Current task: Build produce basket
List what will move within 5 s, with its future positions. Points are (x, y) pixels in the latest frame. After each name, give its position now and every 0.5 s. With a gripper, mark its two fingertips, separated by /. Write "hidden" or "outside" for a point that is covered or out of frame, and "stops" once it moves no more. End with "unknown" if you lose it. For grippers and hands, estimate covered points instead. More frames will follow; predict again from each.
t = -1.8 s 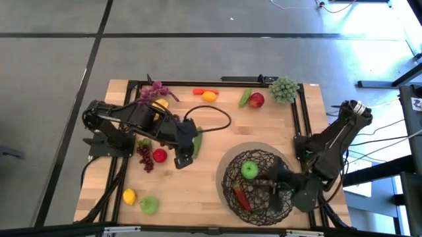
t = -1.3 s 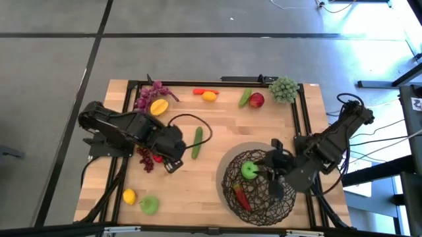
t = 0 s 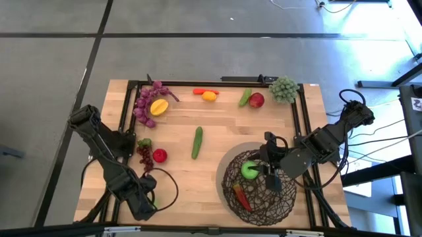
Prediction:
green pear: (150, 205) (150, 205) (150, 205) (150, 205) (150, 205) (150, 205) (150, 205) hidden (170, 197) (188, 184) (218, 167)
robot's left gripper: (138, 202)/(143, 208) (137, 201)/(142, 206) (139, 200)/(143, 205) (139, 203)/(142, 207) (139, 203)/(143, 207) (139, 203)/(142, 207) (140, 205)/(141, 206) (145, 205)/(145, 205) (157, 201)/(157, 201) (182, 181)/(182, 181) (212, 163)/(212, 163)
robot's right gripper: (248, 167)/(248, 160) (248, 167)/(248, 160) (248, 167)/(248, 160) (248, 167)/(248, 160) (248, 168)/(248, 160) (248, 168)/(248, 160) (248, 168)/(248, 160) (248, 168)/(248, 160) (250, 167)/(250, 159) (255, 163)/(255, 156) (265, 149)/(266, 142)

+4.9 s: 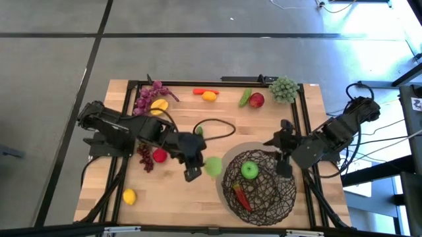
green pear: (213, 167) (236, 170) (240, 177) (238, 181) (246, 182) (247, 186) (248, 186) (247, 186) (250, 187) (252, 191) (252, 191)
robot's left gripper: (205, 165)/(205, 165) (231, 164)/(231, 164) (236, 174)/(236, 174) (239, 177)/(239, 177) (248, 177)/(248, 177) (249, 180)/(249, 181) (251, 179)/(251, 179) (250, 176)/(250, 176) (250, 175)/(250, 177) (252, 173)/(252, 177) (240, 152)/(240, 156)
robot's right gripper: (263, 152)/(264, 145) (269, 145)/(271, 138) (272, 142)/(274, 135) (273, 141)/(274, 134) (273, 140)/(274, 133) (273, 140)/(274, 133) (273, 142)/(275, 135) (275, 147)/(276, 140) (275, 147)/(276, 140) (276, 146)/(277, 139) (281, 142)/(281, 135)

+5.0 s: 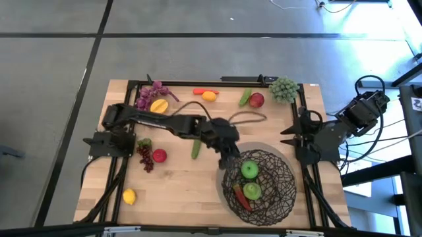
robot's left gripper: (240, 152)/(240, 156) (203, 132)/(206, 134) (174, 146)/(177, 147) (149, 171)/(153, 173) (141, 175)/(145, 175) (161, 159)/(165, 160) (165, 153)/(168, 155) (163, 155)/(166, 157) stops
robot's right gripper: (281, 142)/(281, 135) (279, 141)/(279, 133) (269, 137)/(270, 130) (263, 135)/(264, 128) (256, 142)/(256, 134) (256, 142)/(256, 135) (252, 142)/(252, 135) (241, 141)/(242, 135) (233, 143)/(232, 137) (233, 147)/(231, 140) (233, 147)/(231, 140)

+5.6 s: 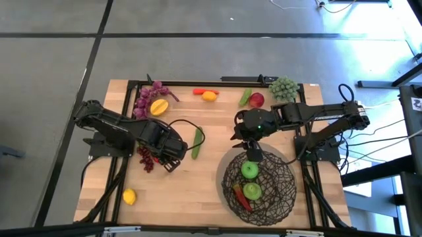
red pomegranate: (160, 155) (160, 155) (160, 155) (160, 155) (160, 156) (160, 157) (160, 157) (161, 157) (171, 156) (188, 153) (207, 147)
robot's left gripper: (161, 155)/(166, 159) (160, 148)/(171, 160) (157, 146)/(166, 158) (157, 148)/(165, 160) (156, 152)/(164, 163) (158, 151)/(166, 162) (160, 152)/(169, 162) (161, 153)/(168, 161) (167, 155)/(174, 163) (192, 149)/(197, 158) (212, 141)/(216, 152)
robot's right gripper: (233, 147)/(231, 140) (233, 147)/(231, 140) (233, 147)/(231, 140) (233, 147)/(231, 140) (233, 147)/(231, 140) (233, 147)/(231, 140) (233, 147)/(231, 140) (233, 147)/(231, 140) (234, 146)/(233, 139) (255, 139)/(255, 132) (258, 144)/(258, 137)

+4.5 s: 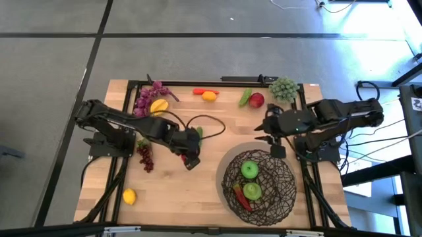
red pomegranate: (188, 153) (207, 147) (214, 146) (214, 146) (214, 147) (214, 148) (214, 149) (213, 149) (213, 150) stops
robot's left gripper: (192, 149)/(197, 158) (212, 141)/(216, 152) (216, 140)/(220, 151) (216, 141)/(220, 152) (216, 141)/(220, 152) (216, 142)/(219, 153) (216, 143)/(219, 154) (215, 143)/(219, 154) (215, 144)/(218, 155) stops
robot's right gripper: (255, 139)/(255, 132) (258, 144)/(258, 137) (251, 147)/(251, 140) (245, 148)/(245, 141) (245, 151)/(244, 144) (244, 151)/(243, 144) (244, 151)/(243, 144) (245, 151)/(243, 144) (248, 156)/(241, 139) stops

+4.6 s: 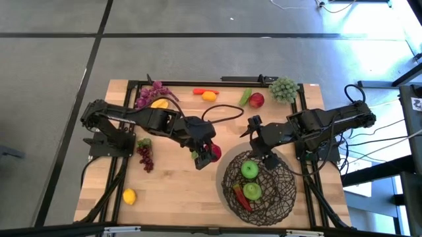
red pomegranate: (212, 153) (216, 152) (221, 151) (225, 150) (226, 154) (226, 156) (225, 157) (224, 157) (224, 156) (224, 155) (225, 153)
robot's left gripper: (215, 147)/(218, 158) (220, 146)/(223, 157) (225, 143)/(227, 153) (227, 144)/(229, 155) (230, 147)/(231, 158) (229, 150)/(230, 160) (229, 150)/(230, 160) (229, 150)/(229, 161) (226, 148)/(228, 159) (226, 146)/(228, 157) (221, 143)/(224, 154)
robot's right gripper: (248, 156)/(241, 138) (245, 156)/(238, 137) (239, 157)/(234, 138) (235, 158)/(228, 139) (231, 166)/(222, 148) (229, 168)/(219, 151) (227, 165)/(219, 152) stops

